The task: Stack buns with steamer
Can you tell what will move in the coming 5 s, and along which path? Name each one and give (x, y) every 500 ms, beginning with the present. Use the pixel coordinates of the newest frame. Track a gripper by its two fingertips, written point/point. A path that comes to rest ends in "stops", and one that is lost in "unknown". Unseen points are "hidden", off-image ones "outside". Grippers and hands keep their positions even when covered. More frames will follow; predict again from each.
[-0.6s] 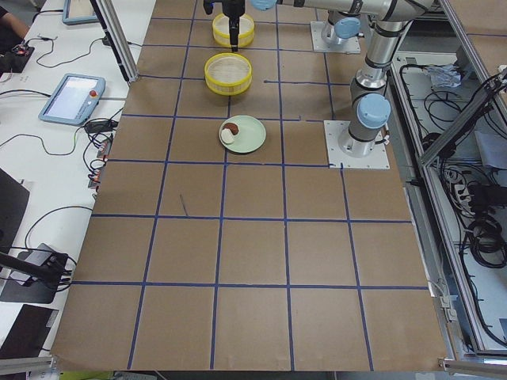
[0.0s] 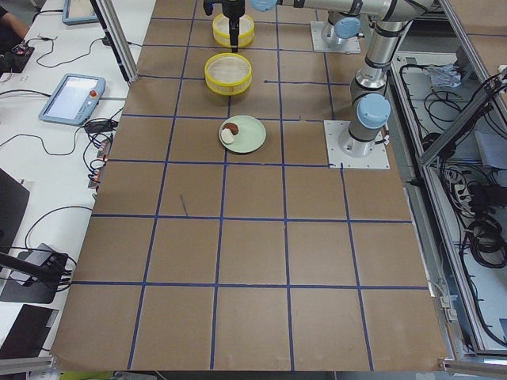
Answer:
white bun: (227, 136) (227, 136) (227, 136) (227, 136) (227, 135) (227, 134) (227, 130) (226, 104) (226, 79) (226, 63) hidden
left gripper: (234, 51)/(234, 47) (226, 81)/(228, 76) (218, 110)/(221, 105) (212, 133)/(216, 128) (217, 134)/(220, 128) (221, 134)/(224, 129) (224, 130)/(227, 126) (225, 106)/(227, 101) (225, 81)/(227, 76) (224, 77)/(225, 72) (220, 106)/(222, 100)

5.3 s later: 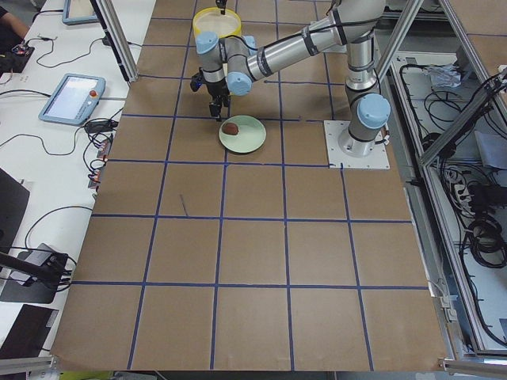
brown bun: (231, 128) (231, 128) (229, 123) (225, 105) (223, 87) (224, 67) (226, 56) (229, 57) (231, 56) stops
yellow steamer tray: (217, 27) (222, 44) (226, 56) (226, 60) stops
left gripper: (218, 121)/(220, 116) (225, 129)/(227, 123) (229, 128)/(231, 122) (225, 109)/(226, 104) (223, 90)/(224, 85) (224, 70)/(225, 64) (225, 58)/(226, 52) (227, 56)/(228, 51) (230, 52)/(231, 47) (234, 46)/(234, 42) (237, 54)/(237, 50)
right gripper: (223, 14)/(223, 11) (228, 30)/(228, 27) (232, 42)/(232, 39) (232, 46)/(232, 42) (231, 47)/(231, 44) outside outside outside outside outside outside

